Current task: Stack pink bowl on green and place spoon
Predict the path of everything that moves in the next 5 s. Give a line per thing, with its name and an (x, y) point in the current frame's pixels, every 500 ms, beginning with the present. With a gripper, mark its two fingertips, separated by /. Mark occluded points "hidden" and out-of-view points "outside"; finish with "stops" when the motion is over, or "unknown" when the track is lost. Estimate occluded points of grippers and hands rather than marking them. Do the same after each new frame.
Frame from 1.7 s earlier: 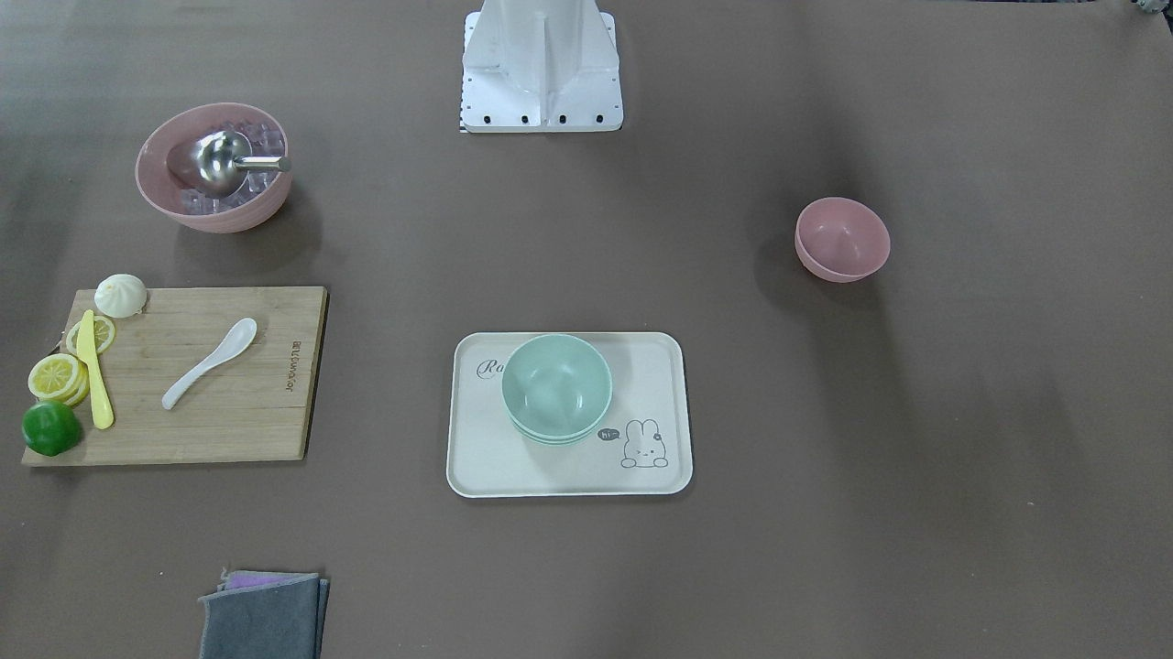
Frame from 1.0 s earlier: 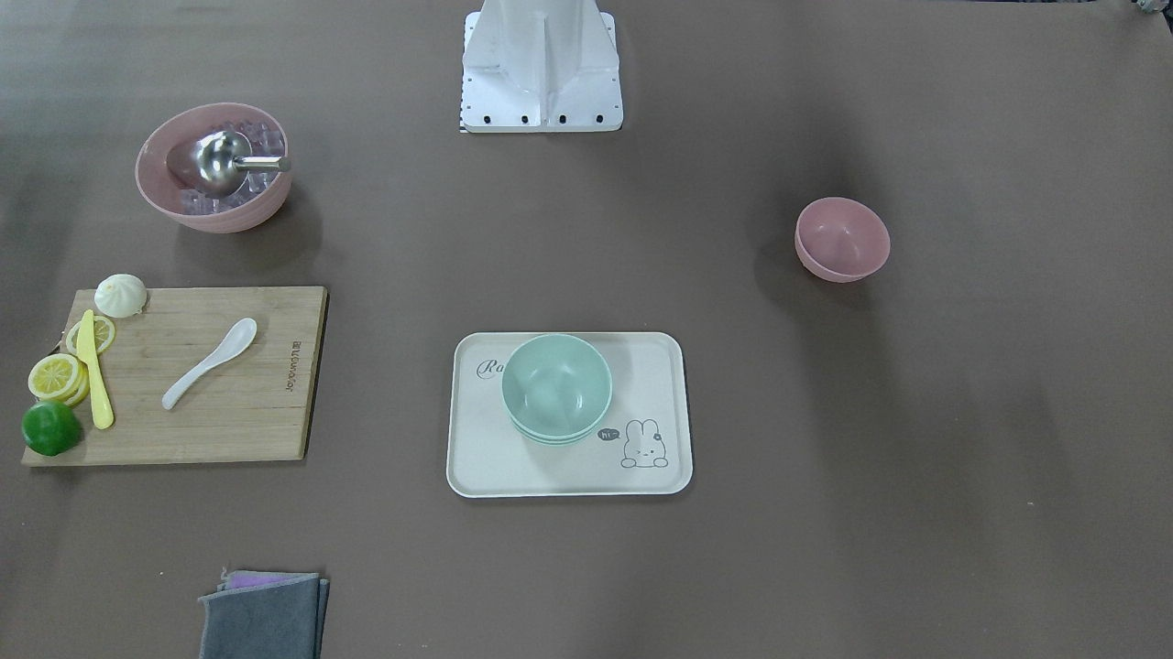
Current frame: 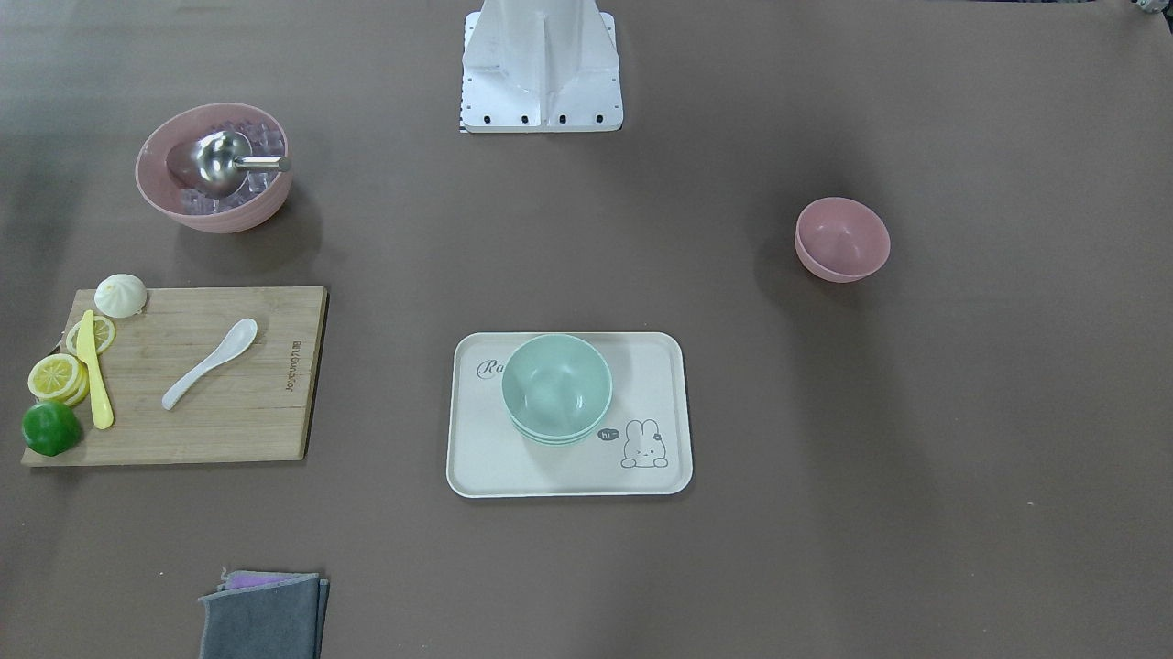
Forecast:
small pink bowl: (841, 240) (841, 240) (841, 240) (841, 240) (841, 240) (838, 240) (833, 241) (821, 245) (783, 261) (701, 302) (618, 344)
robot's left gripper: outside outside (1136, 292)/(1066, 260) (994, 271)/(930, 247) (925, 267)/(866, 247) (893, 264)/(856, 251) (882, 266)/(861, 259) (862, 262)/(860, 261) (826, 280)/(824, 279) (711, 312)/(708, 311) (613, 368)/(610, 367)
robot's right gripper: outside outside outside (13, 313)/outside (28, 314)/outside stops

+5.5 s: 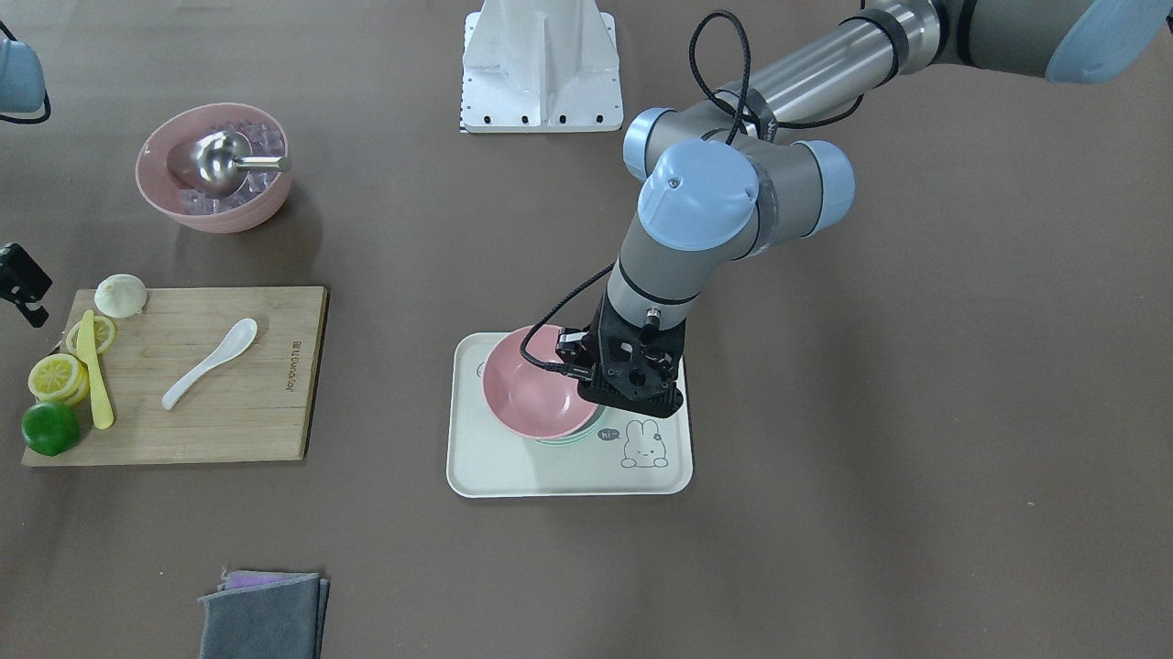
robot's left gripper: (592, 395)/(589, 395) (602, 398)/(599, 397) (604, 395)/(601, 395) (596, 389)/(594, 388) (597, 392)/(595, 391) (607, 395)/(587, 389) (712, 384)/(640, 355) (981, 376)/(906, 334) outside/(1116, 312) outside/(1141, 302) outside/(1140, 302)
robot's right gripper: (30, 316)/outside (30, 316)/outside (30, 316)/outside (30, 315)/outside (30, 315)/outside (30, 315)/outside (51, 328)/outside (132, 353)/(67, 337) (199, 377)/(142, 350) (198, 387)/(159, 363) (194, 386)/(168, 369)

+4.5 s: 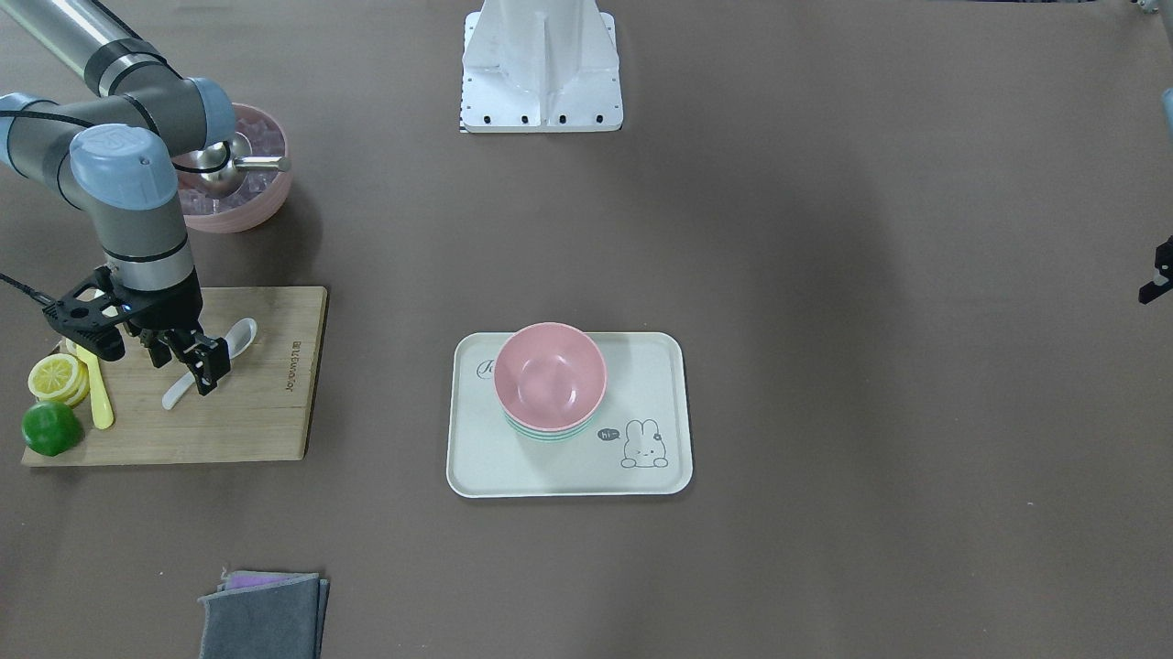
white spoon: (213, 361) (213, 361) (219, 363) (239, 371) (265, 379) (360, 387) (454, 395) (515, 388) (532, 380) (530, 387) (528, 395)
robot's right gripper: (198, 387)/(159, 362) (194, 386)/(168, 369) (193, 386)/(177, 375) (204, 395)/(194, 389) (263, 405)/(252, 398) (366, 408)/(355, 399) (475, 426)/(464, 417) (512, 404)/(502, 395) (518, 397)/(508, 389) (514, 406)/(497, 393) (529, 424)/(466, 383)

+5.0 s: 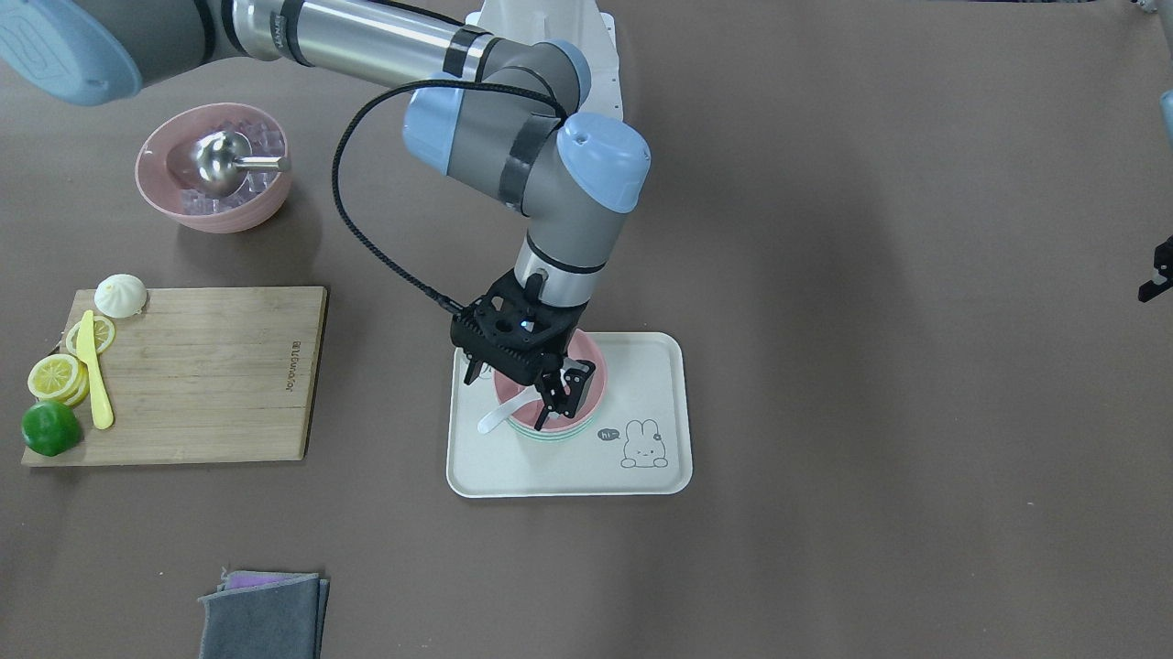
robot's left gripper: outside/(1140, 300) outside/(1145, 301) outside outside outside stops
robot's right gripper: (522, 427)/(457, 385) (377, 451)/(295, 422) (180, 436)/(80, 426) outside outside outside outside outside outside outside outside

